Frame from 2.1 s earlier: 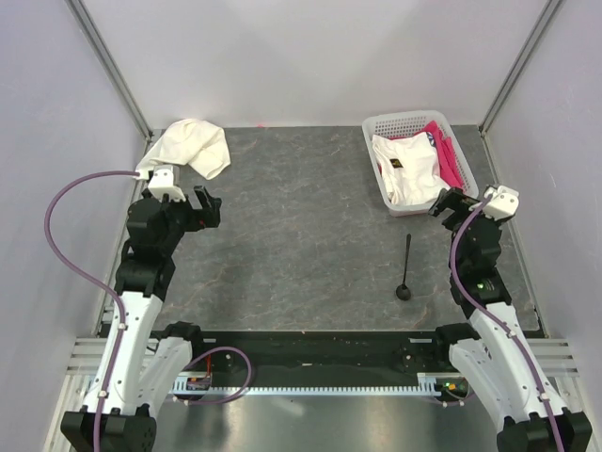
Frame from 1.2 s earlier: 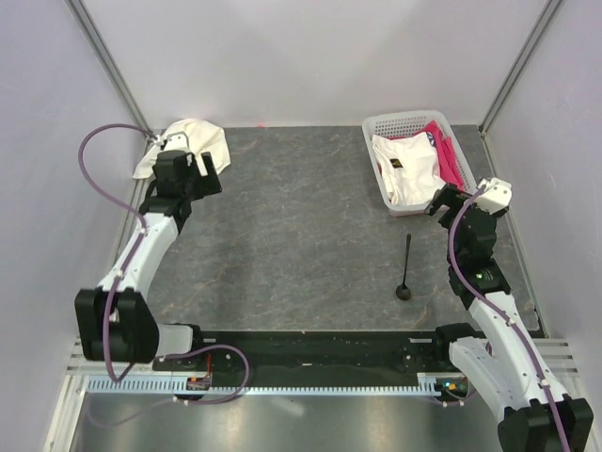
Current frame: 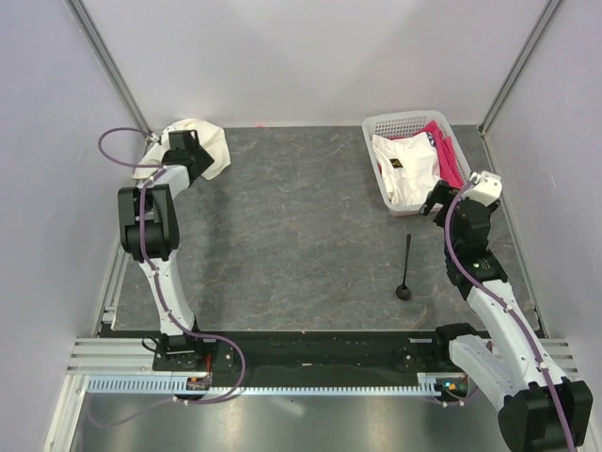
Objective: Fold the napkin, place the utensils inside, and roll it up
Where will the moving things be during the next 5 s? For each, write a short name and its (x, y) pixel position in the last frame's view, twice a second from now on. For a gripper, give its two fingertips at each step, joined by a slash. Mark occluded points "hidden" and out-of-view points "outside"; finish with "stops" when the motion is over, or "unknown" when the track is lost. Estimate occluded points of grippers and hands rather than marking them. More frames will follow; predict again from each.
white cloth napkin: (190, 149) (190, 149) (203, 163) (229, 188) (257, 210) (266, 217) (266, 217) (266, 217) (271, 218) (275, 220) (276, 219)
robot's left gripper: (196, 172)/(208, 160) (203, 175)/(210, 166) (214, 177)/(214, 177) (293, 233)/(293, 233) (252, 222)/(271, 210) (193, 239)/(213, 220) (183, 246)/(200, 225) (193, 230)/(195, 227) (190, 209)/(190, 208) (190, 235)/(200, 220) (205, 239)/(208, 234)
robot's right gripper: (431, 193)/(463, 203) (431, 194)/(463, 205) (431, 194)/(463, 205) (373, 202)/(401, 200) (319, 242)/(342, 234) (312, 245)/(330, 239) (310, 242)/(327, 237) (317, 238)/(317, 238) (321, 217)/(321, 217) (328, 213)/(328, 213) (327, 214)/(327, 214)

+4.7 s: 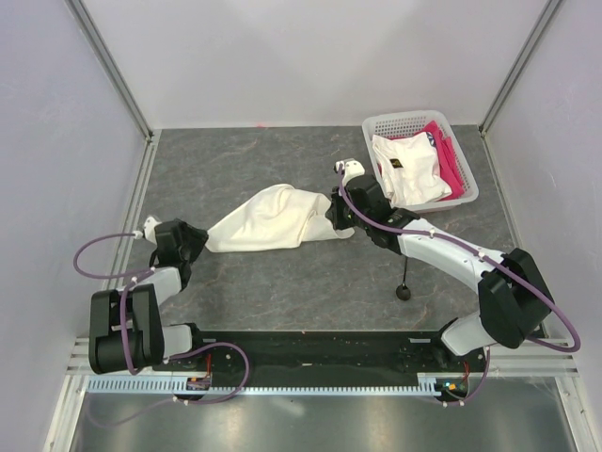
white cloth napkin: (277, 220) (275, 218) (271, 214) (265, 212) (272, 208) (283, 202) (275, 214) (266, 228) (266, 228) (268, 226) (289, 242)
robot's left gripper: (195, 246)/(204, 231) (211, 235)/(211, 235) (158, 161)/(158, 161) (152, 149)/(152, 149) (154, 148)/(169, 127) (215, 205)/(237, 190) (183, 192)/(204, 174) (190, 181)/(211, 167) (197, 185)/(216, 174) (212, 189)/(219, 186) (226, 208)/(226, 208)
robot's right gripper: (328, 214)/(328, 214) (328, 213)/(328, 213) (374, 180)/(374, 180) (390, 168)/(390, 168) (364, 169)/(364, 169) (342, 196)/(342, 196) (282, 284)/(291, 271) (293, 193)/(312, 187) (296, 196)/(311, 190) (298, 191)/(310, 187) (313, 194)/(313, 194)

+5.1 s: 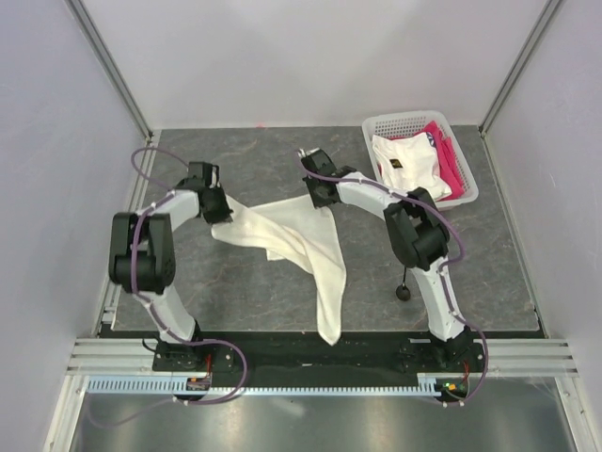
white cloth napkin: (295, 247) (319, 267) (319, 267) (319, 267) (319, 267) (319, 247) (319, 225) (304, 194) (276, 199) (260, 188) (255, 157)
robot's left gripper: (231, 219)/(231, 219) (213, 219)/(231, 207) (214, 220)/(235, 208) (220, 214)/(239, 204) (227, 208)/(241, 201) (241, 208)/(241, 208) (233, 182)/(233, 182) (173, 152)/(173, 152) (138, 139)/(138, 139) (159, 129)/(159, 129) (118, 133)/(118, 133)
robot's right gripper: (322, 202)/(322, 202) (350, 225)/(350, 225) (349, 225)/(349, 225) (351, 225)/(351, 225) (351, 224)/(351, 224) (351, 225)/(351, 225) (354, 198)/(354, 198) (399, 150)/(399, 150) (403, 117)/(403, 117) (359, 123)/(359, 123) (396, 100)/(396, 100)

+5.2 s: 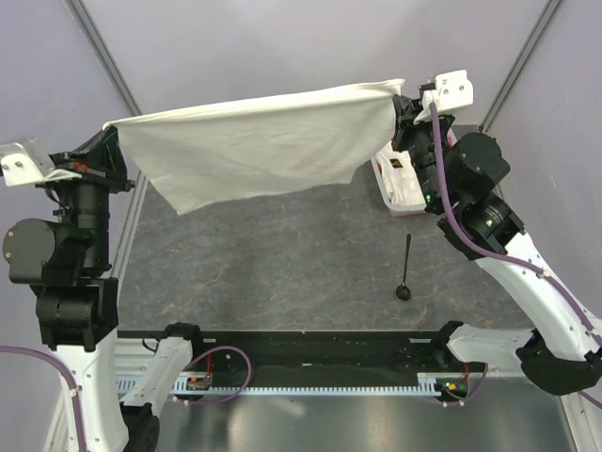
white cloth napkin: (254, 146) (261, 188) (266, 206) (268, 219) (269, 228) (269, 228) (269, 228) (269, 228) (270, 226) (270, 225) (260, 225)
robot's left gripper: (110, 123)/(110, 123) (148, 111)/(148, 111) (161, 149)/(183, 138) (176, 150)/(201, 141) (187, 187)/(211, 179) (189, 185)/(213, 178) (190, 185)/(214, 178) (190, 185)/(214, 178) (190, 185)/(214, 178) (191, 185)/(215, 178) (195, 184)/(218, 177)
robot's right gripper: (399, 93)/(399, 93) (339, 79)/(339, 79) (305, 148)/(328, 136) (324, 163)/(351, 159) (364, 240)/(385, 242) (369, 259)/(382, 261) (370, 262)/(378, 264) (369, 262)/(376, 264) (371, 263)/(371, 263) (376, 249)/(376, 249) (307, 224)/(307, 224)

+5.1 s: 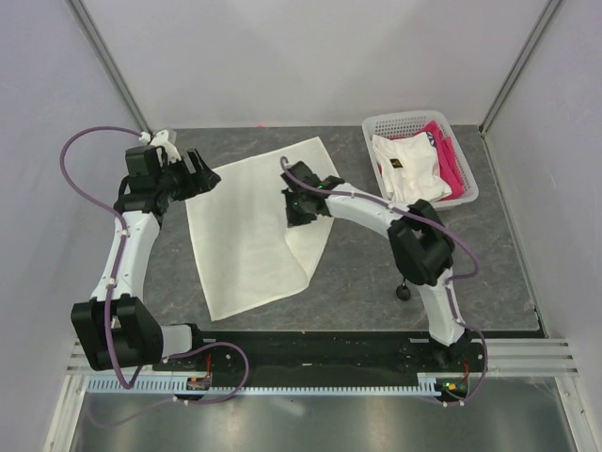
robot's left gripper: (196, 185)/(218, 178) (211, 193)/(231, 186) (240, 221)/(255, 217) (240, 226)/(248, 225) (240, 228)/(248, 227) (242, 230)/(247, 229) (245, 228)/(245, 228) (244, 226)/(244, 226) (244, 226)/(245, 226) (244, 228)/(247, 228) (245, 231)/(245, 231)
robot's right gripper: (290, 224)/(290, 224) (258, 217)/(270, 216) (327, 189)/(341, 191) (346, 197)/(361, 198) (347, 200)/(363, 201) (348, 199)/(364, 201) (351, 199)/(368, 201) stops

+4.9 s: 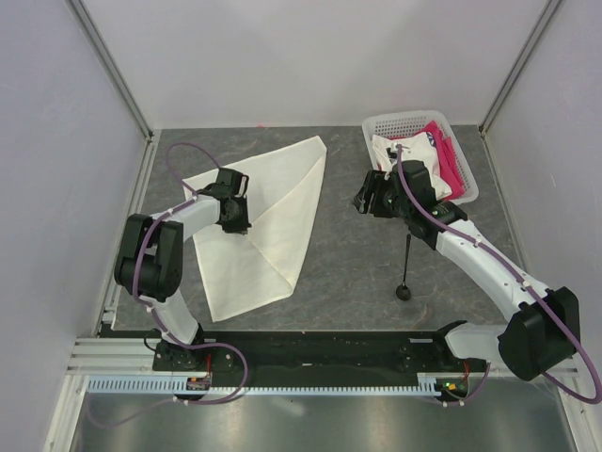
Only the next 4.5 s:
white cloth napkin: (253, 224) (252, 223) (246, 220) (241, 217) (237, 213) (232, 207) (230, 204) stops
robot's left gripper: (246, 232)/(246, 232) (240, 225)/(240, 225) (223, 206)/(223, 206) (201, 200)/(201, 200) (197, 193)/(197, 193) (190, 183)/(190, 183) (185, 166)/(185, 166) (179, 175)/(179, 175) (175, 174)/(175, 174) (158, 181)/(182, 173)
robot's right gripper: (353, 201)/(371, 202) (354, 200)/(372, 202) (358, 200)/(377, 202) (365, 201)/(385, 202) (367, 201)/(387, 202) (366, 202)/(386, 203) (364, 203)/(385, 204) (365, 203)/(386, 205) (365, 204)/(386, 205) (360, 208)/(380, 209)

